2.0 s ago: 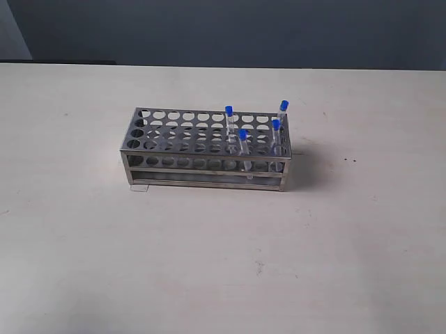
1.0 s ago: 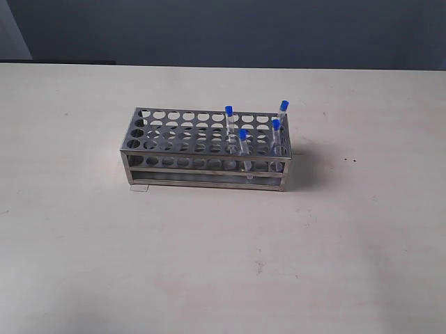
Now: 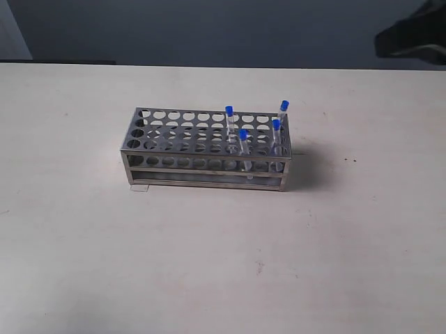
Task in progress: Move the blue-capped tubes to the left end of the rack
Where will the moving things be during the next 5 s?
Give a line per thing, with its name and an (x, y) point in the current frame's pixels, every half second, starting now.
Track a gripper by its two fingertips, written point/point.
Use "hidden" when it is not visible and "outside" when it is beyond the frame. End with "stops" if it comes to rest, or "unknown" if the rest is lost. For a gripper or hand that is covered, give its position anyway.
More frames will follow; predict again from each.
blue-capped test tube: (277, 146) (277, 146) (277, 146) (270, 128) (254, 83) (180, 75) (148, 95) (144, 107) (145, 113) (144, 116) (144, 118)
robot's right gripper: (367, 37)/(368, 36) (247, 117)/(265, 105) (257, 130)/(278, 116) (265, 129)/(273, 124) (255, 74)/(264, 68) (159, 60)/(167, 55) (132, 77)/(140, 72) (133, 88)/(140, 83) (132, 98)/(139, 93) (121, 100)/(142, 92) (179, 86)/(196, 75)

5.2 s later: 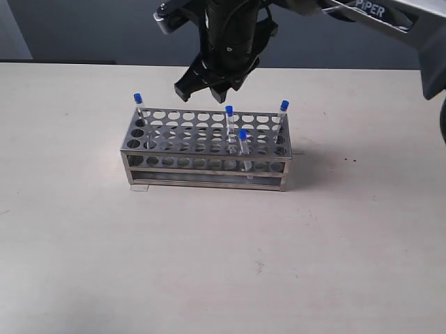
blue-capped test tube: (231, 131) (231, 131) (231, 123) (224, 83) (173, 87) (141, 93) (140, 105) (139, 115) (142, 126) (144, 132) (144, 132)
robot's right gripper: (211, 104)/(226, 91) (214, 122)/(229, 112) (219, 121)/(226, 117) (204, 66)/(212, 62) (131, 63)/(139, 60) (126, 86)/(134, 82) (127, 102)/(134, 98) (119, 97)/(126, 94) (111, 106)/(130, 99) (183, 78)/(202, 68) (234, 127)/(252, 117)

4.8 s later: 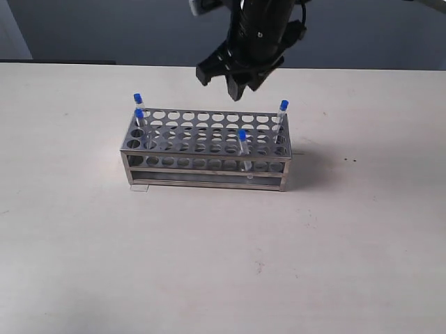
blue-capped test tube: (246, 154) (246, 154) (247, 149) (248, 144) (218, 107) (160, 99) (140, 117) (142, 137) (142, 138) stops
robot's right gripper: (226, 103)/(244, 94) (233, 134)/(250, 125) (235, 150)/(251, 141) (238, 139)/(246, 135) (225, 82)/(234, 78) (136, 88)/(145, 84) (129, 102)/(137, 98) (130, 125)/(138, 121) (129, 125)/(145, 116) (231, 71)/(248, 61) (260, 99)/(276, 91)

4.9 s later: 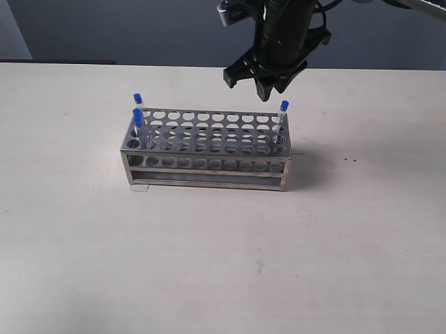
robot's right gripper: (255, 101)/(271, 93) (275, 102)/(292, 95) (271, 103)/(288, 97) (270, 116)/(286, 111) (277, 120)/(277, 120) (270, 112)/(277, 109) (263, 112)/(275, 107) (272, 107)/(272, 107) (256, 109)/(275, 101) (258, 103)/(275, 95) (266, 114)/(273, 110)

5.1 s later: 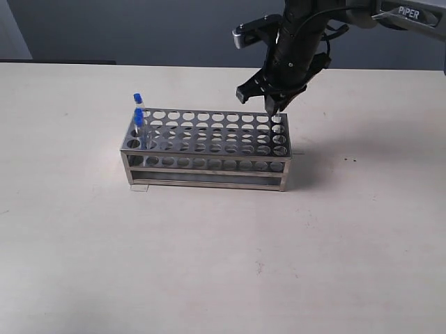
blue-capped test tube: (275, 123) (283, 85) (150, 125) (144, 125) (139, 125) (135, 128) (136, 140) (137, 147) (138, 152) stops
robot's right gripper: (266, 114)/(273, 111) (270, 69)/(278, 66) (137, 108)/(145, 103) (120, 106)/(129, 101) (118, 107)/(126, 103) (117, 107)/(125, 102) (123, 122)/(130, 118) (124, 137)/(131, 133) (120, 147)/(140, 137) (112, 97)/(133, 88) outside

